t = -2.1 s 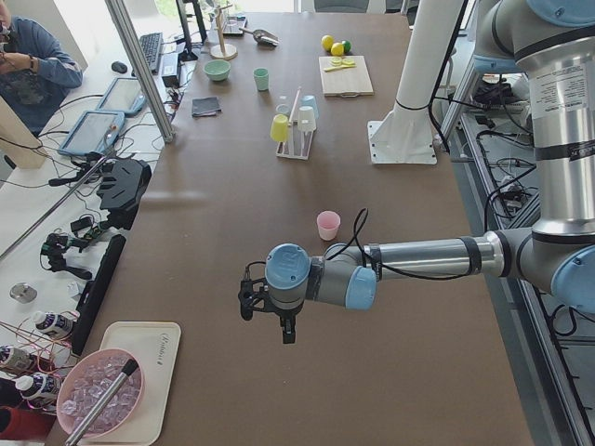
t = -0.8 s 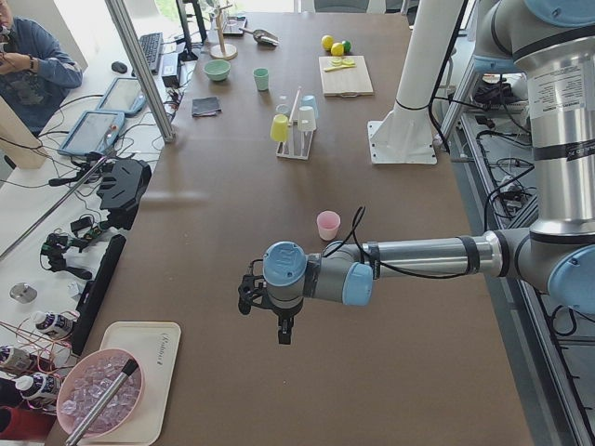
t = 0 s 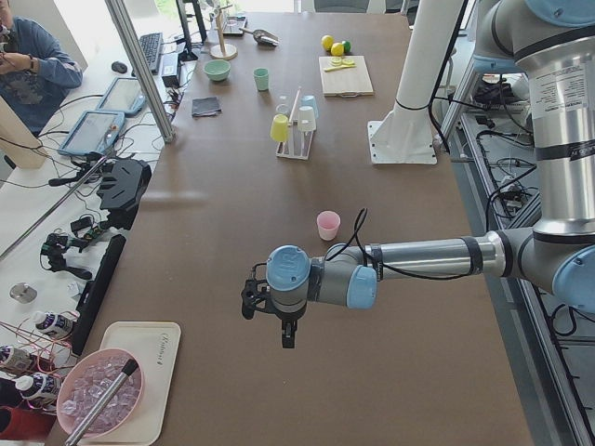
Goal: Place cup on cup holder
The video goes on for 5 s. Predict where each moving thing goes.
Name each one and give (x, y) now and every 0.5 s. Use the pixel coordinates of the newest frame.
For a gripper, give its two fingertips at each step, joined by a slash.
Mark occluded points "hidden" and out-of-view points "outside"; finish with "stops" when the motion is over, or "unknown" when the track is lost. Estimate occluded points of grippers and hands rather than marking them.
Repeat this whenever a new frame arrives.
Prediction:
robot's left gripper: (289, 340)/(291, 306) (288, 339)/(291, 306) (289, 339)/(291, 306) (288, 339)/(290, 305) (288, 338)/(290, 305) (276, 331)/(280, 298) (253, 319)/(260, 287) (238, 291)/(247, 265) (239, 260)/(248, 239) (262, 228)/(271, 209) (275, 226)/(287, 207)
robot's right gripper: outside outside outside (298, 0)/outside (298, 1)/outside (296, 4)/outside (290, 14)/(293, 7) (283, 31)/(286, 23) (284, 52)/(282, 42) (273, 55)/(269, 46) (253, 63)/(249, 53)

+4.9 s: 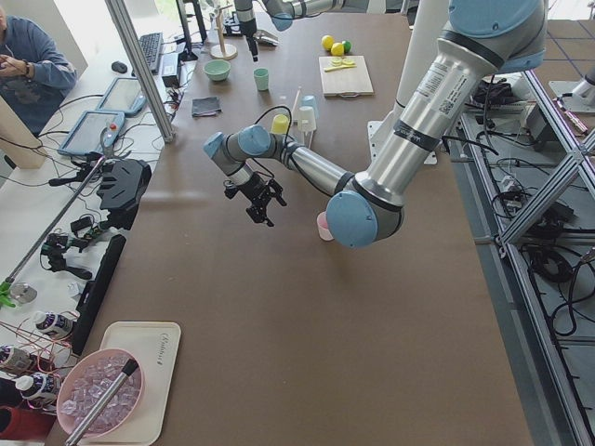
green cup: (261, 79) (261, 79) (261, 79) (261, 79) (261, 79) (261, 79) (262, 79) (262, 78) (263, 77) (258, 73) (248, 68)
robot's left gripper: (273, 226)/(286, 207) (280, 229)/(291, 209) (289, 223)/(300, 205) (295, 227)/(308, 210) (298, 229)/(312, 213) (302, 228)/(315, 210) (309, 229)/(322, 212) (315, 234)/(328, 217) (320, 237)/(332, 220) stops
robot's right gripper: (254, 62)/(250, 51) (249, 69)/(245, 58) (247, 80)/(242, 69) (249, 86)/(245, 76) (254, 92)/(250, 82) (257, 89)/(251, 80) (262, 88)/(255, 79) (268, 88)/(261, 80) (269, 85)/(262, 78) (263, 74)/(257, 69) (252, 69)/(246, 64)

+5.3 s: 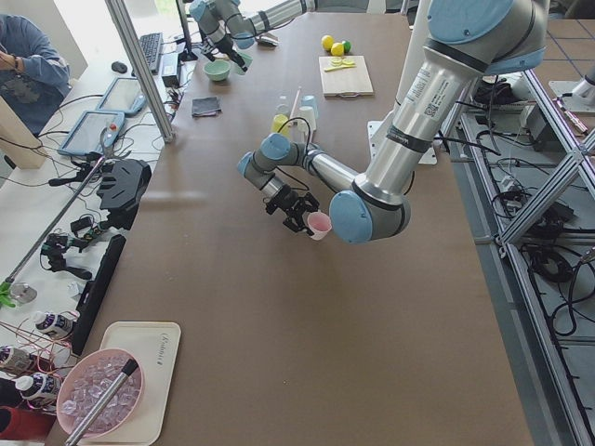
pink cup: (318, 225) (305, 208) (291, 192) (278, 175) (288, 150) (301, 124) (308, 108) (306, 107) (304, 107) stops
green cup: (242, 64) (236, 66) (230, 67) (224, 69) (234, 70) (245, 72) (255, 74) (265, 78) (274, 83) stops
robot's left gripper: (311, 234)/(321, 220) (289, 214)/(300, 201) (275, 196)/(288, 183) (265, 175)/(280, 165) (278, 138)/(293, 130) (297, 122)/(312, 112) (303, 121)/(315, 110) (301, 120)/(311, 109) (300, 117)/(310, 106) (297, 114)/(307, 104) (292, 116)/(302, 105)
robot's right gripper: (244, 71)/(238, 66) (236, 73)/(228, 68) (227, 71)/(219, 66) (228, 75)/(220, 70) (230, 69)/(221, 65) (240, 69)/(229, 66) (258, 77)/(246, 77) (275, 87)/(261, 87) (285, 87)/(271, 89) (280, 84)/(266, 86) (278, 87)/(265, 88)

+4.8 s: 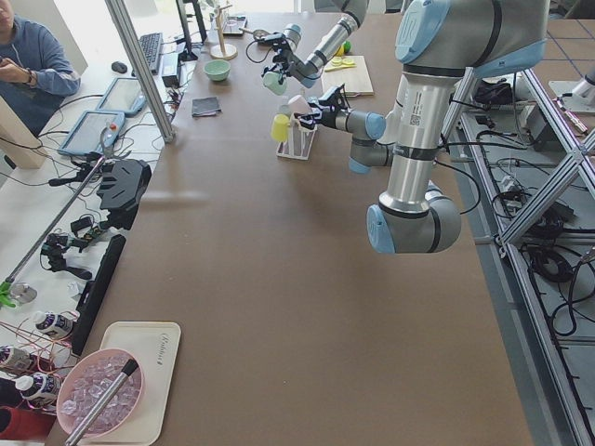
pink cup: (300, 107) (298, 109) (297, 113) (298, 120) (299, 127) (300, 133) stops
green cup: (275, 83) (278, 87) (280, 92) (282, 96) (283, 101) stops
robot's left gripper: (294, 115)/(304, 105) (291, 117)/(301, 107) (291, 119)/(301, 109) (292, 122)/(302, 112) (291, 127)/(304, 114) (292, 126)/(305, 113) (297, 130)/(313, 118) (276, 171)/(291, 155) (264, 231)/(269, 207) (263, 277)/(263, 248) (275, 322)/(270, 287)
robot's right gripper: (278, 84)/(264, 85) (281, 89)/(267, 90) (284, 91)/(270, 93) (286, 90)/(273, 92) (287, 85)/(268, 87) (266, 73)/(249, 72) (237, 66)/(225, 62) (227, 62)/(221, 54) (243, 62)/(242, 52) (263, 50)/(264, 38) (285, 29)/(284, 19)

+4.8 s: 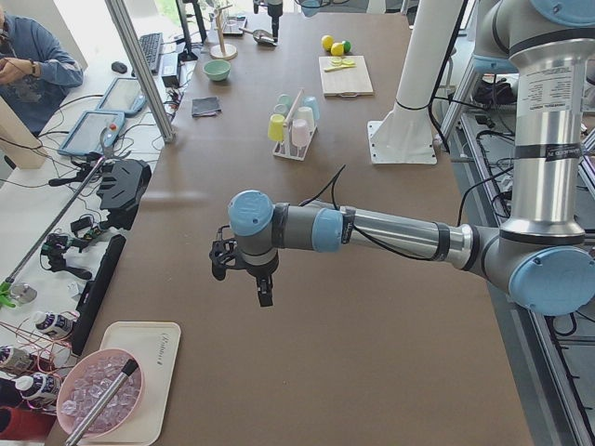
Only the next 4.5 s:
robot's left gripper: (268, 304)/(266, 272) (282, 336)/(274, 301) (280, 344)/(273, 308) (277, 344)/(278, 308) (275, 344)/(278, 307) (276, 344)/(278, 308) (280, 345)/(281, 309) stops
robot's right gripper: (277, 39)/(277, 28) (290, 18)/(291, 9) (293, 9)/(296, 3) (291, 7)/(294, 1) stops

